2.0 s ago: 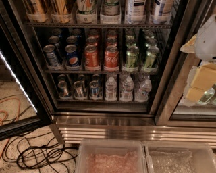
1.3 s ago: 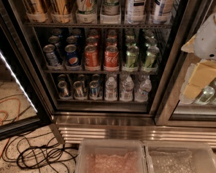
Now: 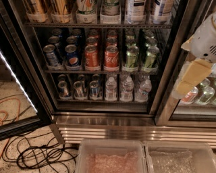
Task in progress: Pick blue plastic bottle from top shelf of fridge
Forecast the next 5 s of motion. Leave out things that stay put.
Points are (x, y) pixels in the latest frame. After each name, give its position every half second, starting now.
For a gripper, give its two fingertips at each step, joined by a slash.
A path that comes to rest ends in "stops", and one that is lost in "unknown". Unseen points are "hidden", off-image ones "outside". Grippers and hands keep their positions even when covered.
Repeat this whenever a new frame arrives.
robot gripper with yellow fingers: (182, 47)/(175, 96) (175, 60)/(164, 87) (167, 69)/(158, 81) (164, 67)/(155, 78) (152, 63)/(145, 69) (150, 60)/(143, 65) (147, 58)/(141, 60) (135, 53)/(128, 51) (141, 49)/(136, 45) (148, 44)/(144, 40) (150, 38)/(146, 33)

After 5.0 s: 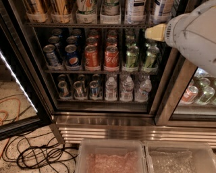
robot gripper with yellow fingers: (150, 38)/(146, 33) (148, 35)/(143, 31) (148, 31)/(141, 26) (160, 27)/(152, 25) (169, 25)/(154, 23) (174, 25)/(151, 21) (174, 24)/(148, 20) (173, 22)/(147, 17) (173, 21)/(148, 16) (173, 20)/(149, 15) (173, 18)/(149, 13)

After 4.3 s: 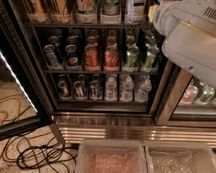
robot gripper with yellow fingers: (173, 20)/(149, 16) (173, 18)/(149, 14) (172, 17)/(149, 12) (172, 15)/(150, 10) (170, 14)/(150, 9) (170, 13)/(150, 9) (169, 13)/(149, 9) (169, 13)/(149, 8) (168, 13)/(148, 8) stops

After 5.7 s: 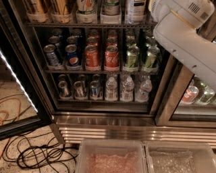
blue-labelled plastic tea bottle: (162, 2) (163, 1) (164, 1) (164, 0) (165, 0) (165, 0) (166, 0) (166, 0) (163, 3) (158, 7) (154, 12)
robot gripper with yellow fingers: (169, 10)/(150, 6) (171, 7)/(152, 3) (172, 5)/(153, 2) (173, 4)/(153, 1) (173, 3)/(153, 0) (173, 3)/(154, 0) (174, 2)/(155, 0) (174, 1)/(154, 0) (170, 7)/(150, 4) (163, 15)/(143, 11) (157, 23)/(137, 18)

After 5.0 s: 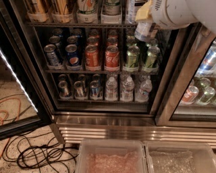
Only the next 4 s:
blue-labelled plastic tea bottle: (154, 12) (150, 19) (147, 27) (144, 33) (142, 37) (130, 60) (126, 69) (123, 76) (112, 93)
robot gripper with yellow fingers: (157, 23)/(137, 18) (154, 31)/(134, 26) (151, 40)/(131, 34) (148, 46)/(128, 41) (146, 50)/(126, 45) (133, 74)/(113, 68) (130, 82)/(110, 77) (126, 89)/(106, 84) (115, 106)/(94, 101)

